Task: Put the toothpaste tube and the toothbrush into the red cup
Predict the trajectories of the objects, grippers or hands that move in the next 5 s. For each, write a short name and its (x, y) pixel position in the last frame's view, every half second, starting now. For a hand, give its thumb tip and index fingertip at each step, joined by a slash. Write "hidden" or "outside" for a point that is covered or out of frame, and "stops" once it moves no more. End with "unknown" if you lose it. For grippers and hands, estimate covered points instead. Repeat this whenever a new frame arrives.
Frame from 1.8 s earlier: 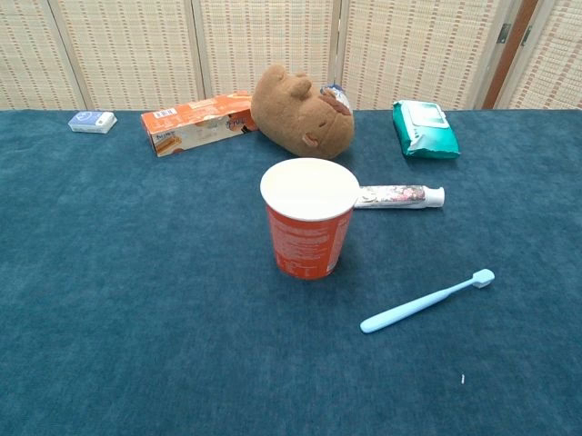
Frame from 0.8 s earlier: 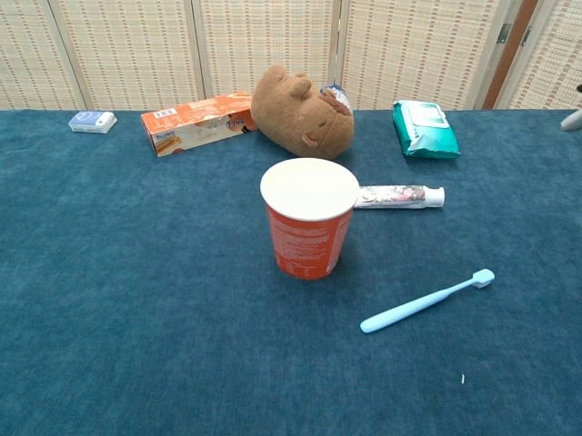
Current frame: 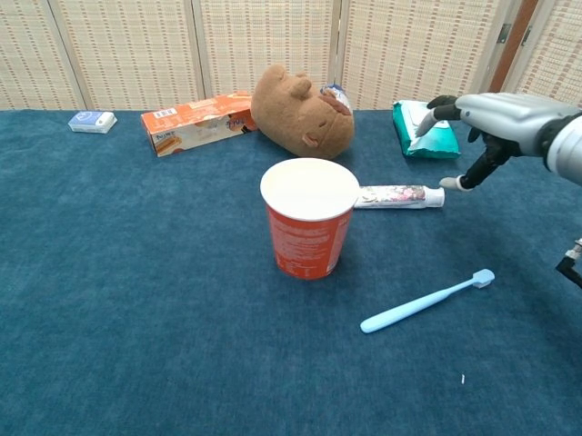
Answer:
white toothpaste tube: (387, 197) (387, 197) (387, 197) (387, 197) (387, 197) (387, 197) (386, 196) (384, 194) (372, 185) (372, 173) (370, 155)
five-fingered robot hand: (441, 183)/(417, 135) (397, 203)/(375, 162) (366, 210)/(351, 171) (356, 207)/(349, 175) (360, 206)/(355, 181) (363, 209)/(358, 185) (360, 210)/(353, 184) (355, 204)/(349, 178) (352, 190)/(344, 166) (360, 173)/(352, 149) (370, 155)/(369, 134)

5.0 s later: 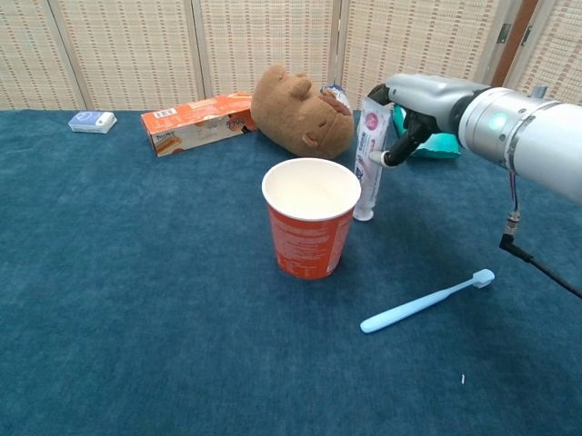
white toothpaste tube: (370, 155) (371, 151) (366, 136) (359, 116) (349, 92) (339, 74) (330, 95) (317, 123) (309, 147) (309, 166) (312, 179)
five-fingered robot hand: (370, 155)/(369, 134) (373, 149)/(372, 128) (369, 134)/(369, 112) (362, 114)/(364, 92) (353, 88)/(355, 64) (344, 69)/(347, 44) (334, 93)/(335, 67) (320, 125)/(319, 100) (311, 149)/(310, 126) (310, 170)/(310, 147) (314, 183)/(314, 162)

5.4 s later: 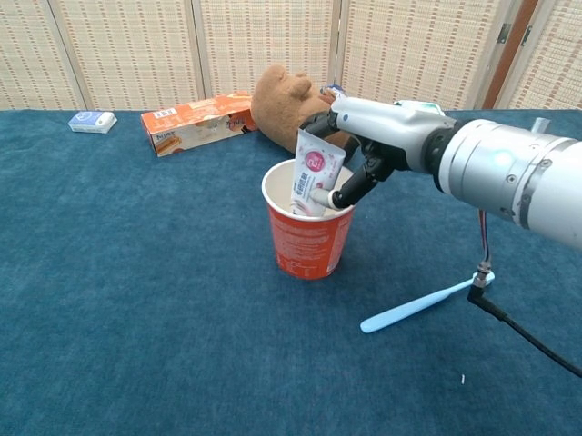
white toothpaste tube: (311, 189) (312, 192) (312, 194) (314, 193) (319, 195) (327, 197) (330, 200) (333, 203) (335, 204) (338, 202) (340, 200)
five-fingered robot hand: (310, 194)/(310, 173) (308, 198)/(312, 177) (306, 199)/(311, 178) (309, 198)/(310, 176) (312, 200)/(309, 178) (314, 202)/(303, 180) (311, 199)/(297, 177) (307, 196)/(292, 172) (308, 192)/(285, 148) (315, 179)/(289, 126) (361, 155)/(334, 105)

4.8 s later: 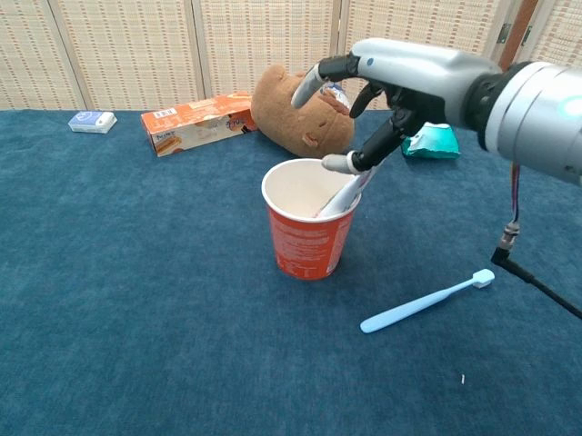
five-fingered robot hand: (322, 162)/(295, 107) (420, 144)/(392, 103) (501, 173)/(474, 140) (518, 243)/(493, 214) (498, 291)/(479, 265) (476, 310)/(457, 284) (452, 315)/(435, 292) (433, 318)/(417, 294) (421, 320)/(406, 298) (416, 315)/(403, 299) (413, 319)/(405, 303)

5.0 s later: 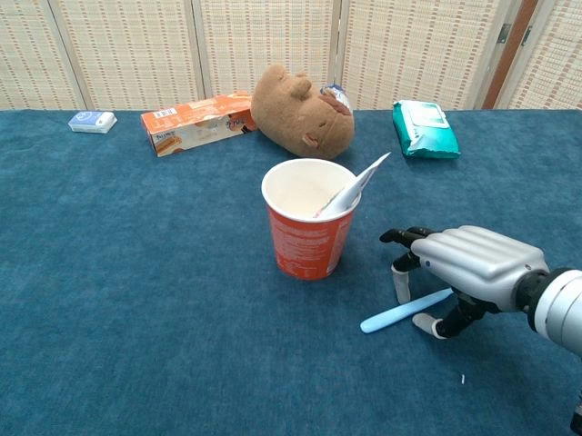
light blue toothbrush: (427, 302) (428, 305) (428, 305) (424, 295) (419, 277) (396, 275) (351, 269) (263, 233) (210, 167) (203, 121) (232, 116)
five-fingered robot hand: (413, 319)/(405, 303) (412, 319)/(407, 307) (411, 318)/(407, 306) (411, 305)/(407, 292) (409, 286)/(404, 272) (391, 286)/(383, 268) (350, 281)/(340, 260) (261, 243)/(255, 222) (206, 176)/(205, 158) (197, 126)/(198, 112) (225, 116)/(227, 104)

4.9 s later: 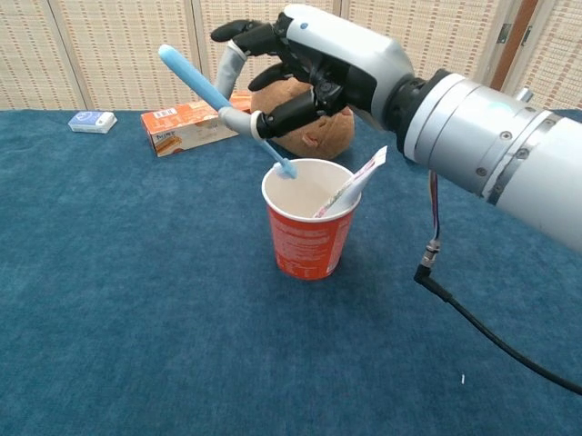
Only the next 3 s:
light blue toothbrush: (226, 112) (252, 135) (265, 163) (288, 206) stops
five-fingered robot hand: (219, 113)/(221, 100) (243, 133)/(246, 121) (255, 159)/(256, 147) (248, 154)/(235, 137) (227, 135)/(210, 105) (266, 125)/(233, 66) (454, 114)/(410, 26)

